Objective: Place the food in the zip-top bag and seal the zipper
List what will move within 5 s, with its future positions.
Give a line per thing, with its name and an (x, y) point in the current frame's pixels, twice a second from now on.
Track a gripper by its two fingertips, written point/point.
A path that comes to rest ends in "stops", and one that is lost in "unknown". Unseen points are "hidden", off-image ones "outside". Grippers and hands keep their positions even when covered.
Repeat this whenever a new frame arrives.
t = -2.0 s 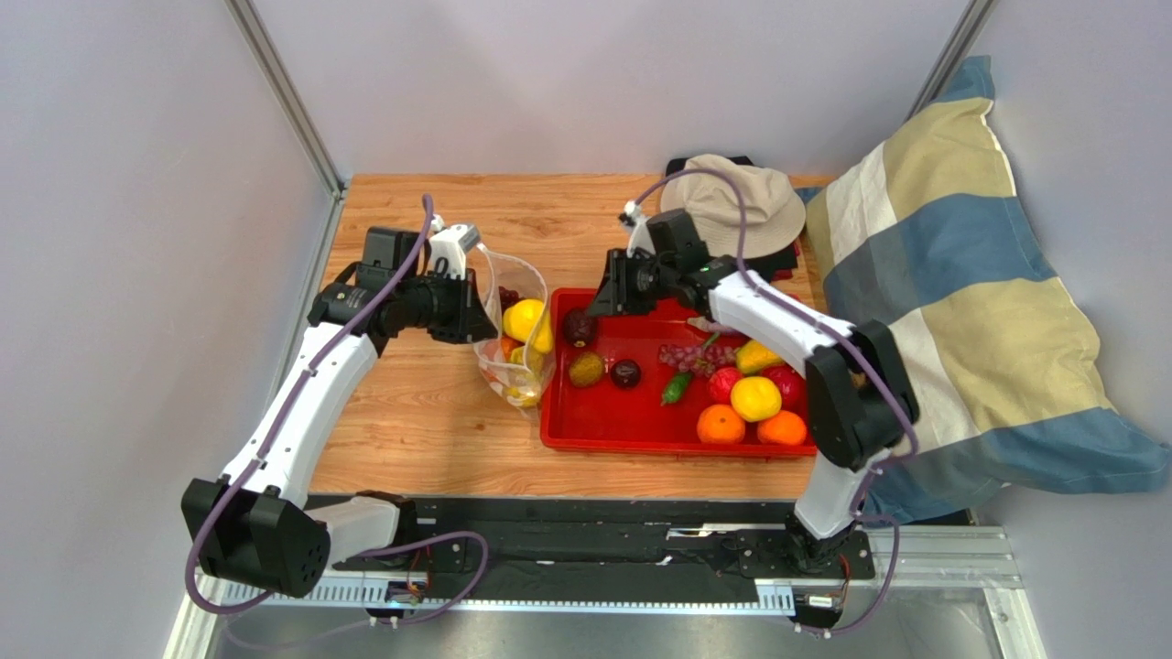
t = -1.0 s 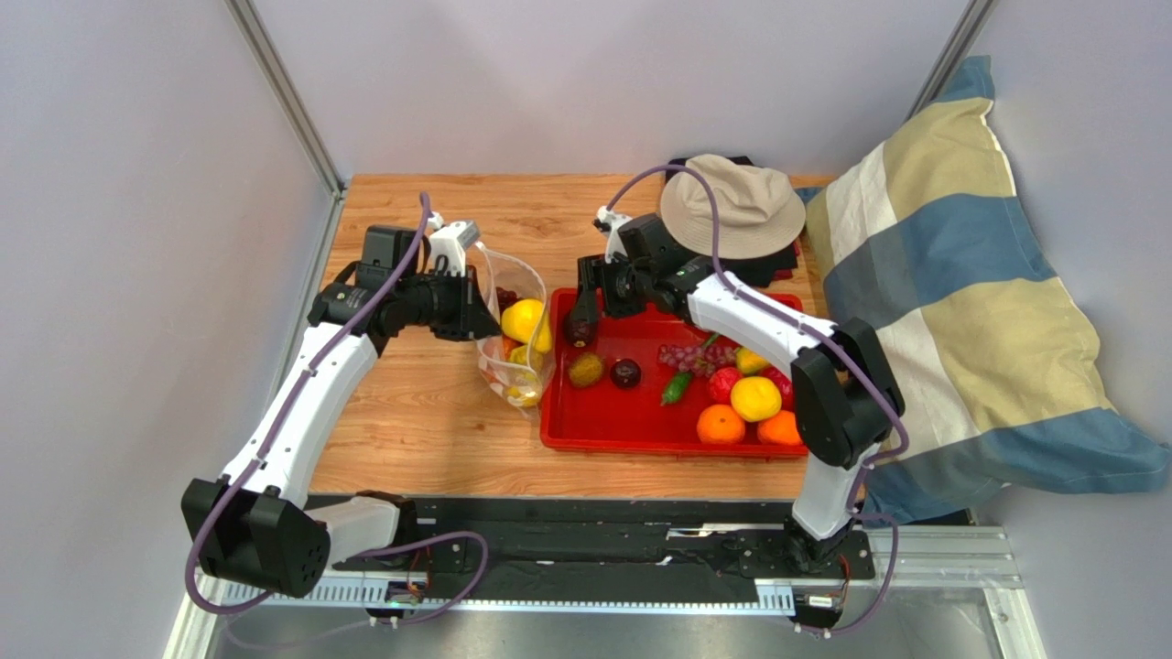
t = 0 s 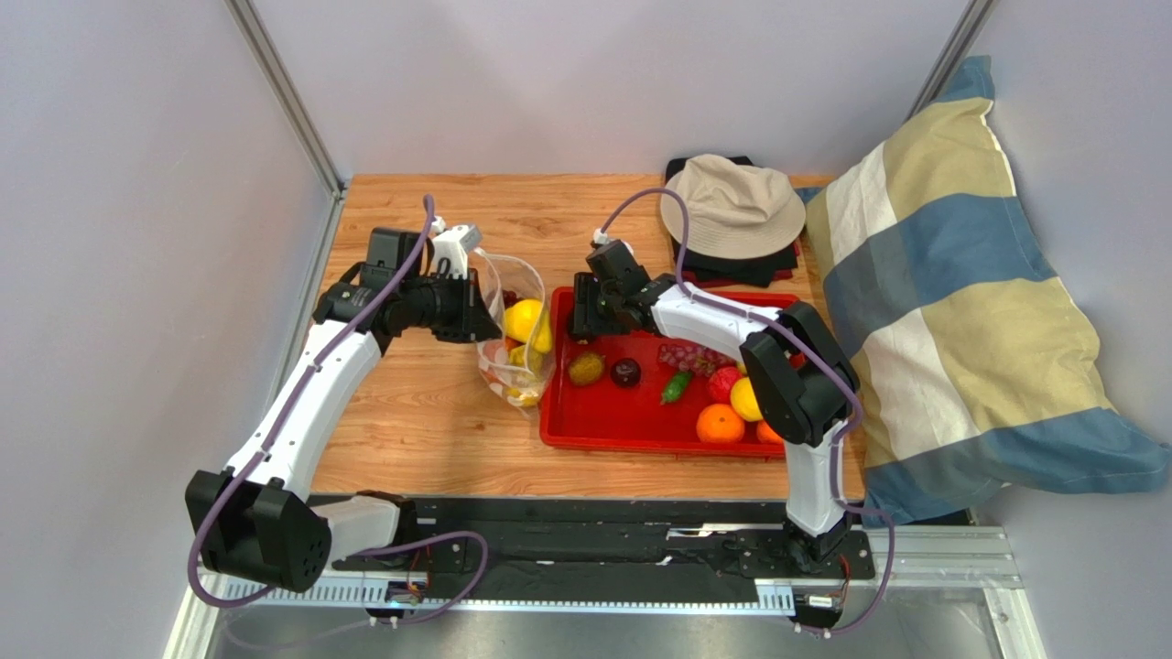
dark maroon fruit: (582, 326) (595, 273) (528, 285) (516, 342) (522, 372) stops
round orange: (720, 427) (720, 427) (720, 427) (720, 427) (720, 427) (720, 427) (724, 427) (724, 424) (712, 418) (704, 422) (695, 415)
robot's right gripper: (574, 328)/(597, 329) (587, 286)/(611, 283) (520, 296)/(540, 282) (530, 328)/(567, 292) (698, 392)/(734, 351) (725, 429)/(741, 405) (720, 427)/(728, 398) (715, 428)/(719, 403) (664, 379)/(677, 348) (709, 429)/(711, 387) (699, 433)/(702, 397)

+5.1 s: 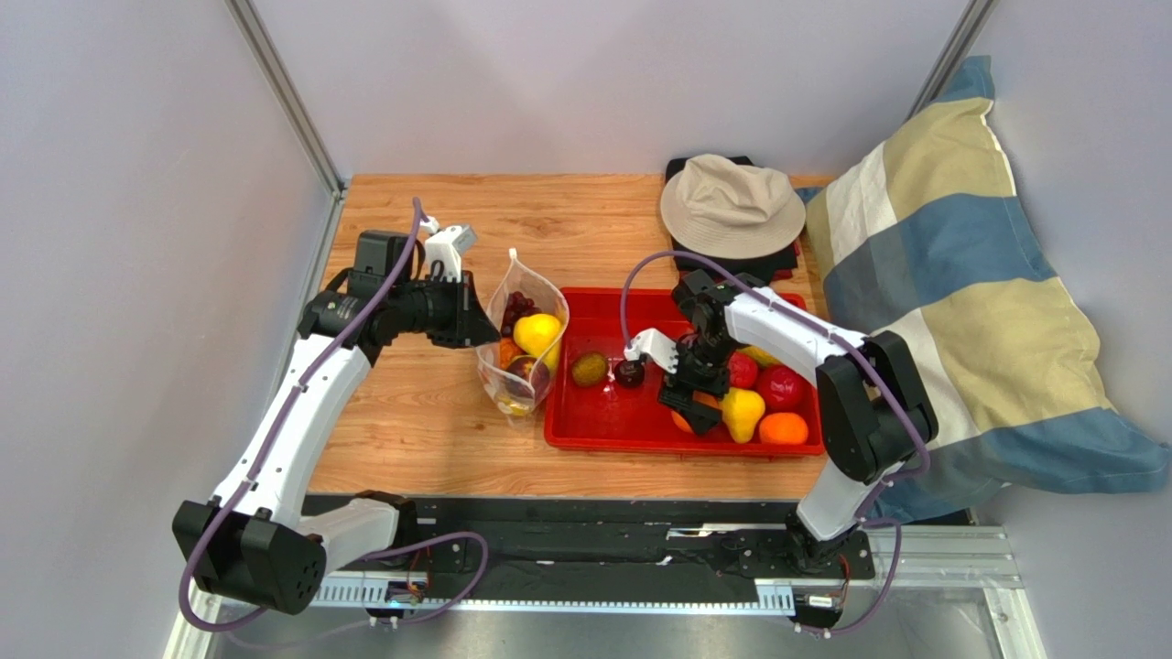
clear zip-top bag with fruit: (524, 344) (524, 344) (524, 345) (525, 349) (526, 348) (525, 348) (511, 355) (504, 364) (504, 366) (496, 369) (480, 386)
dark maroon fruit: (522, 372) (522, 372) (521, 373) (519, 376) (518, 381) (516, 381) (500, 379) (498, 383) (494, 377) (478, 375) (450, 387)
round orange: (694, 414) (661, 368) (578, 289) (526, 324) (513, 337) (511, 339) (498, 333) (491, 344) (487, 341) (480, 343) (472, 357)
robot's left gripper: (500, 336)/(500, 336) (500, 336)/(500, 336) (499, 336)/(499, 336) (497, 336)/(497, 336) (496, 336)/(496, 336) (494, 332)/(494, 332) (501, 312)/(508, 315) (503, 323)/(522, 329) (491, 307)/(528, 318) (497, 323)/(520, 335) (481, 354)/(481, 354)
robot's right gripper: (698, 433)/(702, 398) (684, 404)/(690, 375) (555, 301)/(563, 262) (515, 341)/(526, 295) (549, 309)/(574, 268) (558, 322)/(558, 322) (507, 307)/(507, 307) (503, 306)/(503, 306) (505, 302)/(505, 302) (501, 294)/(501, 294) (547, 272)/(566, 265)

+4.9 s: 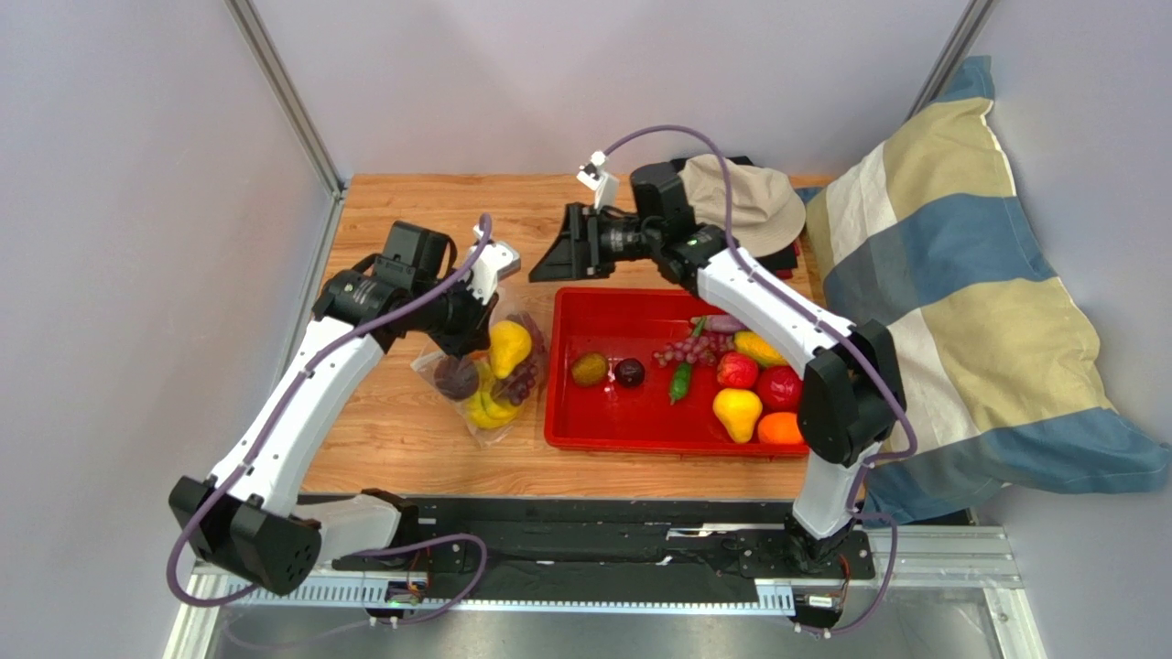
clear zip-top bag with fruit: (483, 372) (465, 448) (481, 423) (482, 431) (483, 436) (482, 430) (476, 396) (475, 371) (465, 379) stops
dark maroon fruit: (456, 377) (425, 430) (436, 418) (438, 422) (441, 427) (438, 424) (419, 396) (419, 362) stops
round orange: (476, 346) (456, 402) (465, 388) (468, 394) (470, 401) (468, 398) (457, 367) (464, 345) stops
robot's left gripper: (489, 345)/(489, 345) (472, 385)/(472, 385) (485, 400)/(485, 400) (490, 400)/(490, 400) (490, 399)/(490, 399) (489, 398)/(489, 398) (438, 343)/(460, 379) (462, 293)/(484, 324) (504, 297)/(513, 325) (511, 304)/(515, 321) (515, 315)/(515, 316)
robot's right gripper: (531, 276)/(550, 276) (554, 301)/(555, 269) (515, 329)/(506, 308) (506, 329)/(495, 315) (491, 349)/(482, 338) (481, 348)/(481, 348) (484, 304)/(484, 304) (502, 317)/(502, 317) (510, 325)/(510, 325) stops

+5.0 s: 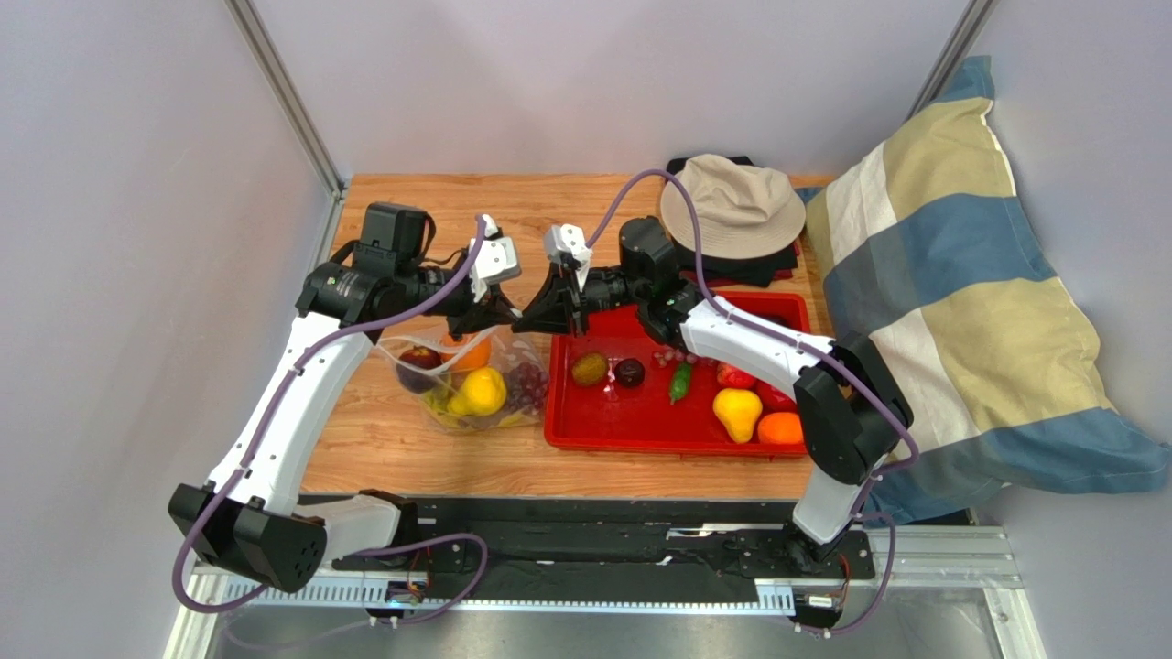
clear zip-top bag with fruit: (465, 379) (468, 379) (450, 382) (447, 388) (457, 394) (465, 394) (478, 388) (481, 382) (464, 385) (459, 375) (468, 349)
dark maroon fruit: (418, 368) (418, 377) (403, 399) (399, 408) (408, 404) (418, 400) (433, 396) (434, 389) (406, 382) (403, 357) (424, 325)
round orange: (467, 351) (469, 358) (445, 367) (442, 376) (457, 378) (467, 376) (476, 366) (477, 360) (455, 366) (451, 347) (467, 315)
robot's left gripper: (515, 314)/(516, 316) (496, 329)/(496, 329) (460, 343)/(460, 343) (444, 358)/(444, 358) (479, 353)/(479, 353) (479, 353)/(479, 353) (441, 366)/(441, 366) (398, 383)/(398, 383) (362, 341)/(362, 341) (372, 338)/(372, 338) (408, 281)/(410, 282)
robot's right gripper: (511, 327)/(511, 327) (519, 325)/(519, 325) (532, 311)/(532, 311) (538, 317)/(537, 277) (509, 365)/(499, 327) (502, 350)/(502, 350) (526, 334)/(526, 334) (531, 330)/(531, 330) (494, 354)/(494, 354) (476, 325)/(476, 325) (503, 282)/(504, 282)

